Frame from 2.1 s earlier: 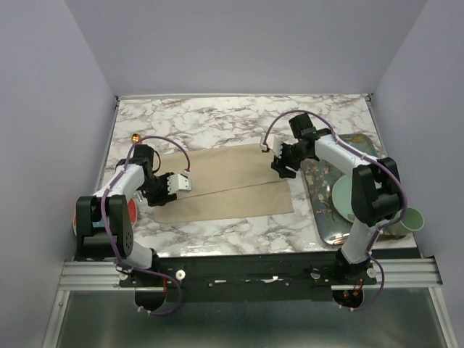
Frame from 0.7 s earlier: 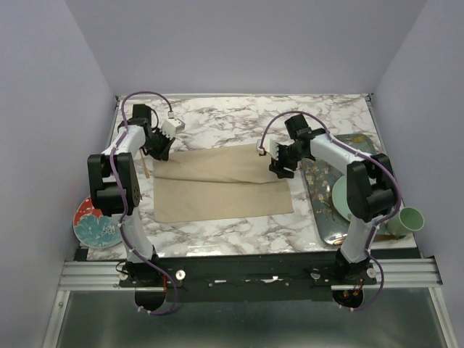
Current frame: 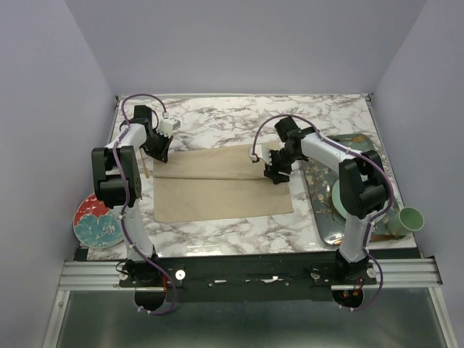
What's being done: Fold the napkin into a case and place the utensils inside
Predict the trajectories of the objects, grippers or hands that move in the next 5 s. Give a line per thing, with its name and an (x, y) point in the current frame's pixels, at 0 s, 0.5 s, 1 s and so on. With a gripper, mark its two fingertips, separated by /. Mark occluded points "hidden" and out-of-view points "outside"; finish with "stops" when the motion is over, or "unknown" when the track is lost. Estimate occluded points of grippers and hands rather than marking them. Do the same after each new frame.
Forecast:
robot's left gripper: (166, 161)/(166, 161) (166, 161)/(166, 161) (160, 172)/(160, 172) (162, 203)/(162, 203) (157, 194)/(157, 194) (158, 214)/(158, 214) (157, 209)/(157, 209) (155, 207)/(155, 207) (158, 218)/(158, 218) (157, 209)/(157, 209) (157, 207)/(157, 207)
robot's right gripper: (274, 183)/(273, 170) (275, 172)/(275, 172) (279, 170)/(279, 170) (279, 189)/(279, 189) (282, 188)/(282, 188) (280, 208)/(280, 208) (279, 203)/(279, 203) (282, 204)/(282, 204) (281, 211)/(281, 211) (281, 206)/(281, 206) (283, 213)/(283, 213)

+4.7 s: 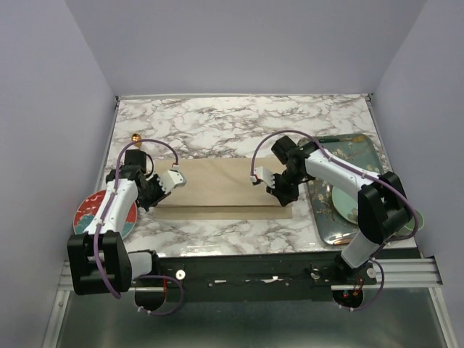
robot's left gripper: (156, 205)/(156, 205) (158, 211)/(158, 211) (159, 212)/(159, 212) (157, 207)/(157, 207) (155, 201)/(160, 209) (164, 179)/(170, 184) (166, 185)/(172, 190) stops
robot's right gripper: (283, 205)/(283, 205) (282, 217)/(282, 217) (281, 215)/(281, 215) (282, 208)/(282, 208) (280, 211)/(281, 196) (276, 163)/(279, 159) (282, 173)/(287, 169) (283, 173)/(288, 170) stops

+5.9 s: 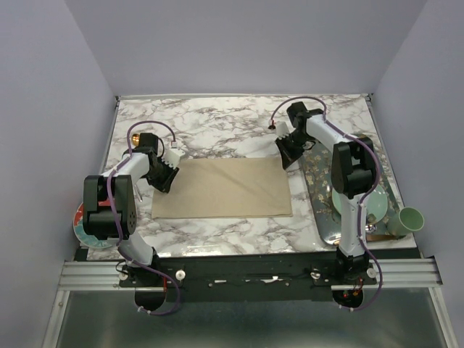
robot's left gripper: (165, 188)/(169, 191) (165, 187)/(168, 189) (172, 167)/(177, 170) (174, 125)/(194, 134) (220, 152)/(230, 145) (221, 157)/(226, 145) (199, 155)/(203, 142) (202, 159)/(206, 147) (221, 163)/(227, 152) (196, 157)/(202, 145) (198, 159)/(203, 146)
robot's right gripper: (284, 168)/(284, 168) (286, 166)/(289, 164) (277, 157)/(283, 153) (261, 115)/(276, 104) (238, 131)/(246, 138) (229, 141)/(234, 153) (235, 149)/(242, 161) (245, 152)/(253, 162) (234, 148)/(243, 156) (234, 150)/(245, 159) (239, 152)/(252, 160)

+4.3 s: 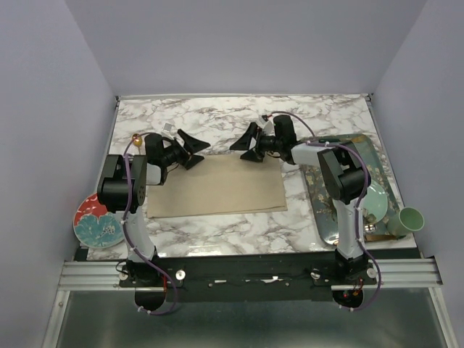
robot's left gripper: (204, 156)/(209, 144) (197, 158)/(203, 145) (186, 157)/(191, 144) (171, 154)/(174, 141) (185, 157)/(189, 144) (185, 159)/(190, 146) (184, 160)/(189, 147) (182, 159)/(186, 146) (171, 156)/(176, 144) (151, 144)/(165, 134) (140, 181)/(149, 181)
robot's right gripper: (231, 148)/(241, 157) (239, 153)/(252, 161) (241, 152)/(254, 160) (242, 152)/(256, 160) (222, 141)/(232, 148) (224, 151)/(234, 163) (253, 144)/(261, 157) (255, 146)/(265, 156) (251, 152)/(260, 161) (256, 161)/(269, 167) (267, 169)/(284, 172)

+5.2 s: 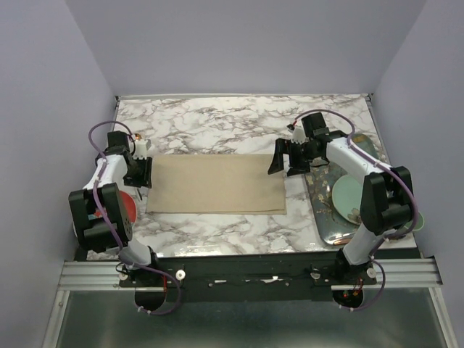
beige cloth napkin: (217, 184) (217, 184) (216, 184) (222, 183) (237, 184) (246, 184) (249, 185) (249, 184) (248, 182) (242, 179) (236, 176)
robot's left gripper: (142, 185)/(151, 186) (148, 186)/(158, 187) (155, 183)/(156, 184) (158, 173)/(158, 173) (217, 173)/(217, 173) (255, 180)/(255, 180) (266, 178)/(273, 178) (212, 170)/(222, 170) (215, 189)/(218, 189) (211, 181)/(211, 181) (189, 148)/(200, 156)
robot's right gripper: (269, 172)/(287, 175) (271, 178)/(289, 180) (272, 178)/(290, 180) (272, 178)/(289, 181) (274, 179)/(292, 182) (280, 175)/(297, 177) (281, 173)/(299, 176) (281, 173)/(295, 176) (281, 170)/(294, 172) (281, 157)/(295, 157) (269, 147)/(281, 146)

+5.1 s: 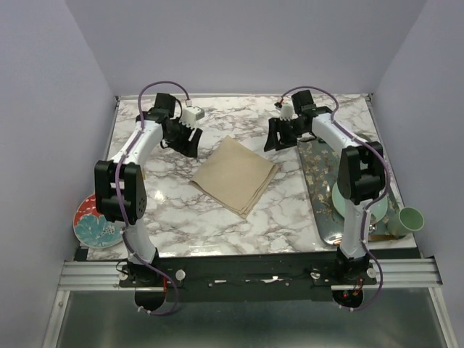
robot's left gripper: (186, 149)/(198, 156) (189, 181)/(195, 184) (200, 161)/(203, 162) (192, 166)/(199, 171) (211, 196)/(214, 205) (211, 198)/(212, 205) (211, 200)/(212, 204) stops
robot's right gripper: (265, 150)/(276, 150) (270, 173)/(275, 173) (265, 198)/(272, 199) (265, 188)/(275, 188) (266, 196)/(272, 197) (268, 198)/(274, 199) (270, 196)/(272, 196) (269, 195)/(273, 196) (266, 195)/(271, 197) stops

